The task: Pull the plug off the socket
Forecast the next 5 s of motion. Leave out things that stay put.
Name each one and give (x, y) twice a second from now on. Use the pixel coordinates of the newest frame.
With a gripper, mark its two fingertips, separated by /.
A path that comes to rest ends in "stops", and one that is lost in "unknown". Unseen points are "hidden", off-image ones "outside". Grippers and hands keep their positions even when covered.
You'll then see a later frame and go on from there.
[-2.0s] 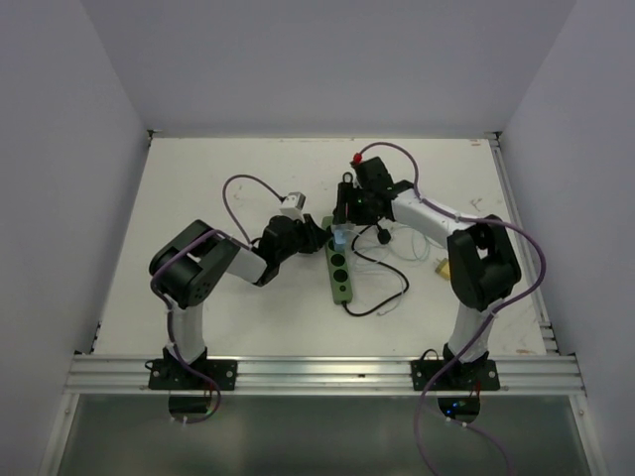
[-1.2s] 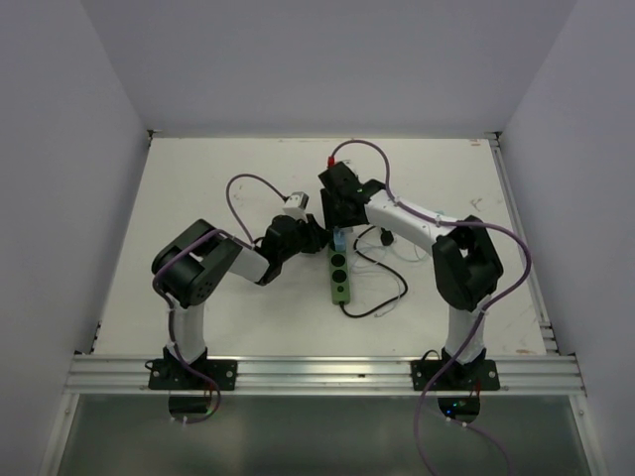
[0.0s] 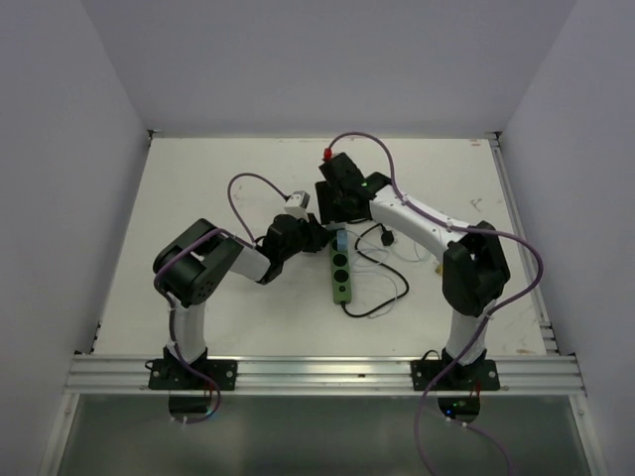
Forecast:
white plug adapter: (337, 224) (343, 225) (340, 207) (299, 193) hidden hidden (265, 212) stops
robot's left gripper: (328, 234)/(331, 234) (318, 237)/(329, 238) (302, 226)/(322, 230) (228, 222)/(255, 220) (220, 232)/(249, 229) (219, 231)/(248, 228) (225, 234)/(254, 232) (259, 241)/(284, 242) (305, 251)/(329, 260) (316, 248)/(340, 258) (318, 253)/(339, 261)
robot's right gripper: (326, 220)/(345, 217) (332, 222)/(351, 218) (336, 204)/(355, 202) (282, 193)/(300, 190) (248, 207)/(265, 202) (256, 215)/(274, 208) (261, 220)/(285, 211) (329, 154)/(352, 152) (345, 223)/(370, 219) (335, 239)/(356, 236) (335, 239)/(347, 237)

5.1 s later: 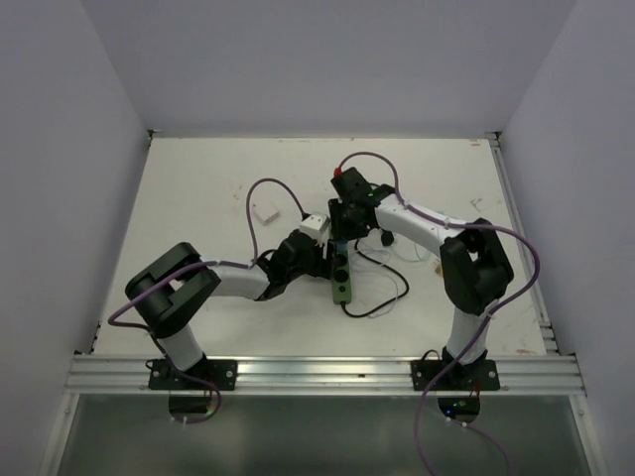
blue plug with thin cable: (342, 240) (343, 240) (343, 240) (340, 240) (340, 239) (344, 238) (349, 237) (352, 236) stops
green power strip: (339, 260) (340, 260) (339, 259) (338, 259) (340, 258) (344, 256) (348, 253) (349, 253) stops
robot's left gripper: (319, 254)/(340, 261) (321, 255)/(340, 261) (321, 256)/(338, 261) (322, 259)/(337, 263) (327, 260)/(341, 263) (334, 258)/(346, 260) (337, 256)/(347, 258) (340, 256)/(349, 258) stops
robot's right gripper: (335, 239)/(347, 238) (337, 241)/(346, 240) (338, 240)/(347, 240) (336, 240)/(344, 240) (332, 241)/(341, 238) (340, 236)/(349, 234) (344, 235)/(353, 234) (346, 234)/(355, 233) stops

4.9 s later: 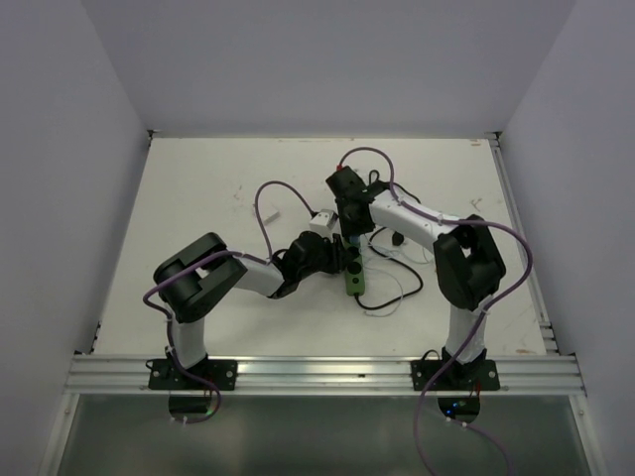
blue plug with thin cable: (354, 236) (362, 237) (358, 236) (362, 236) (355, 232) (357, 228) (369, 225) (327, 237) (272, 275) stops
robot's left gripper: (343, 255)/(351, 257) (347, 255)/(353, 256) (346, 255)/(352, 257) (347, 255)/(353, 257) (350, 255)/(355, 256) (338, 255)/(351, 258) (309, 253)/(326, 257) (237, 223)/(261, 225) (204, 231)/(243, 232) stops
robot's right gripper: (350, 234)/(359, 232) (358, 233)/(367, 234) (353, 233)/(362, 232) (357, 233)/(366, 234) (345, 228)/(354, 227) (349, 230)/(358, 229) (368, 221)/(377, 221) (305, 230)/(314, 228) (263, 276)/(271, 272) (256, 273)/(279, 263) (300, 211)/(332, 203)

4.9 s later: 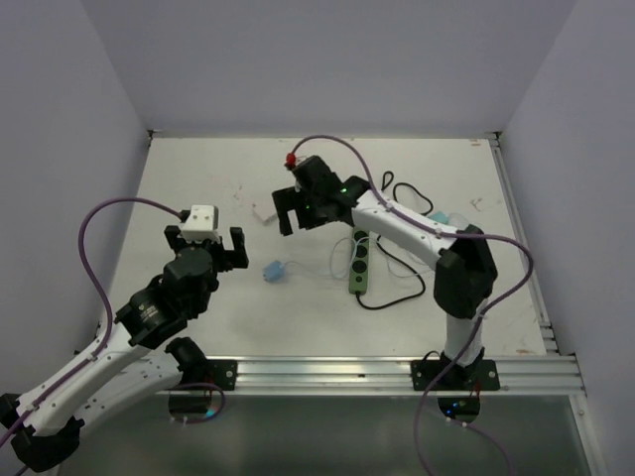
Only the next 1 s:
robot's right gripper: (283, 230)/(313, 220) (386, 206)/(425, 202) (414, 230)/(452, 233)

